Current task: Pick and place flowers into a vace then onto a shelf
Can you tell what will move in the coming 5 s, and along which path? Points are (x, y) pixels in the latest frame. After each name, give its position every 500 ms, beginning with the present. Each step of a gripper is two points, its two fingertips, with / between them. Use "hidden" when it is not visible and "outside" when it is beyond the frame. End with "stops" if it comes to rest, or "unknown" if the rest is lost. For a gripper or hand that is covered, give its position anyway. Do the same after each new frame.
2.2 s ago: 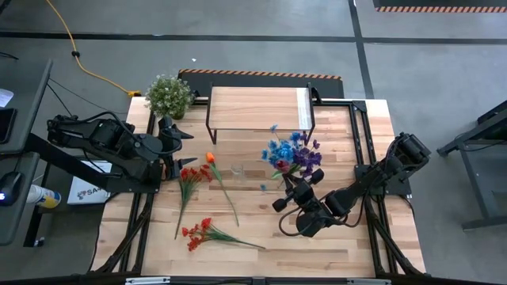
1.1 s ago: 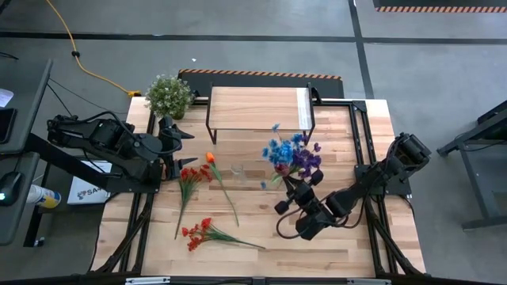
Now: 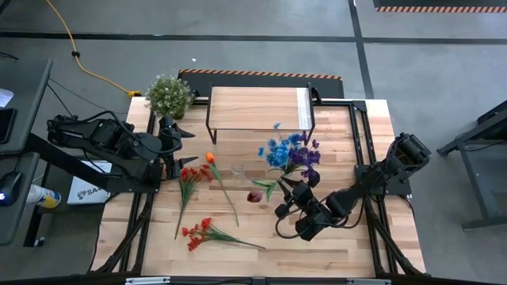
mauve tulip: (265, 189) (268, 184) (270, 184) (270, 180) (267, 175) stops
purple flower bunch: (303, 160) (302, 158) (304, 150) stops
robot's left gripper: (195, 135)/(199, 157) (196, 135)/(200, 157) (196, 133)/(201, 155) (196, 133)/(200, 155) (196, 132)/(200, 155) (196, 132)/(201, 155) (196, 132)/(201, 155) (198, 139)/(201, 162) (197, 137)/(201, 160) (196, 141)/(200, 162) (184, 164)/(194, 178)
robot's right gripper: (277, 179)/(280, 177) (279, 178)/(281, 176) (279, 178)/(282, 175) (277, 180)/(280, 177) (275, 186)/(278, 183) (273, 195)/(276, 191) (269, 214)/(271, 210) (276, 223)/(276, 217) (288, 200)/(289, 193) (300, 171)/(303, 165) (320, 155)/(323, 149)

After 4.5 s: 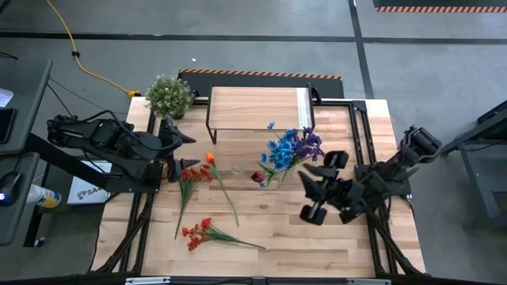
robot's left gripper: (196, 141)/(200, 162) (184, 164)/(194, 178) (179, 179)/(196, 189) (174, 195)/(190, 207) (168, 209)/(185, 218) (173, 210)/(189, 217) (178, 203)/(194, 211) (181, 199)/(196, 207) (182, 197)/(197, 205) (184, 198)/(195, 203) (184, 201)/(186, 202)
robot's right gripper: (300, 171)/(303, 165) (320, 155)/(323, 149) (326, 153)/(329, 146) (323, 152)/(326, 145) (323, 152)/(326, 146) (324, 155)/(326, 148) stops

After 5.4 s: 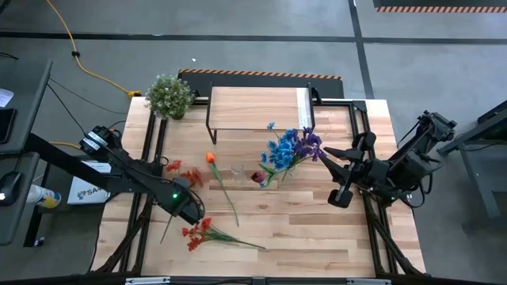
red flower bunch: (181, 190) (187, 167) (195, 143) (200, 131) (202, 128) (204, 126) (208, 127) (212, 129) (216, 131) (218, 133) (220, 134)
robot's left gripper: (175, 204)/(177, 204) (184, 183)/(186, 184) (202, 160)/(204, 160) (208, 142)/(210, 143) (212, 138)/(214, 138) (216, 137)/(217, 137) (221, 140)/(223, 140) (225, 144)/(227, 144) (227, 145)/(228, 146) (227, 146)/(230, 146) (228, 148)/(233, 149)

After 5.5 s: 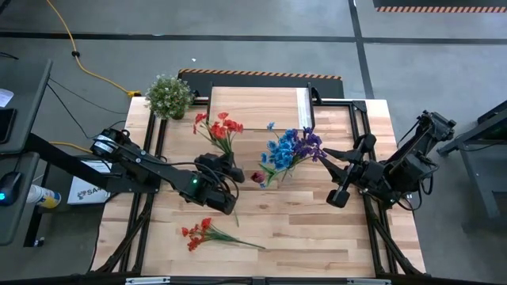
red flower bunch: (222, 135) (228, 145) (233, 148) stops
robot's left gripper: (230, 151)/(234, 152) (230, 155)/(237, 156) (229, 162)/(240, 165) (228, 175)/(240, 180) (223, 205)/(234, 208) (232, 237)/(241, 236) (242, 256)/(251, 254) (248, 266)/(257, 262) (245, 250)/(255, 247) (235, 241)/(245, 245) (238, 239)/(245, 248)
robot's right gripper: (319, 155)/(322, 149) (319, 155)/(322, 149) (319, 155)/(322, 149) (319, 155)/(322, 149) (319, 155)/(322, 149) (319, 156)/(322, 149) (319, 150)/(323, 145) (330, 141)/(334, 136) (343, 134)/(347, 128) (342, 137)/(345, 132) (341, 139)/(345, 133)

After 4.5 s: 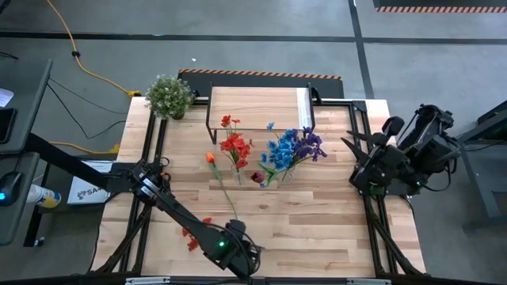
red flower bunch: (214, 236) (214, 236) (214, 236) (214, 236) (214, 242) (214, 249) (215, 256) (212, 251) (206, 245) (211, 256) (234, 273)
robot's left gripper: (235, 241)/(245, 245) (238, 239)/(245, 248) (241, 236)/(246, 246) (240, 238)/(245, 248) (238, 237)/(241, 248) (238, 238)/(240, 246) (240, 244)/(241, 246) (232, 241)/(233, 242) (229, 228)/(230, 230) (233, 238)/(234, 240) (254, 266)/(256, 267)

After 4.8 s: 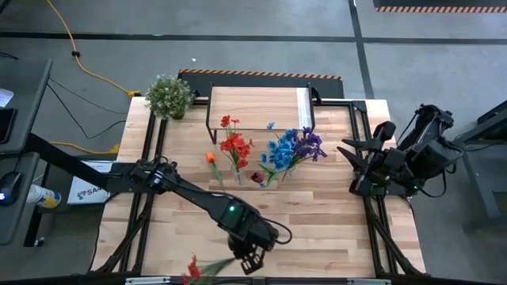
red flower bunch: (218, 268) (257, 281) (266, 279) (269, 278) (264, 279) (274, 279) (283, 278) (289, 277) (294, 277) (298, 276) (300, 276)
robot's left gripper: (241, 255)/(242, 257) (267, 274)/(269, 276) outside outside outside outside outside (289, 264)/(289, 262) (291, 260)/(291, 258) (297, 258)/(297, 256) (299, 257)/(299, 255)
robot's right gripper: (338, 146)/(341, 140) (338, 146)/(341, 140) (343, 154)/(346, 148) (344, 157)/(347, 151) (343, 160)/(345, 154) (346, 160)/(348, 154) (345, 160)/(348, 154) (342, 168)/(345, 163) (339, 213)/(337, 207) (326, 237)/(323, 232) (312, 244)/(309, 238)

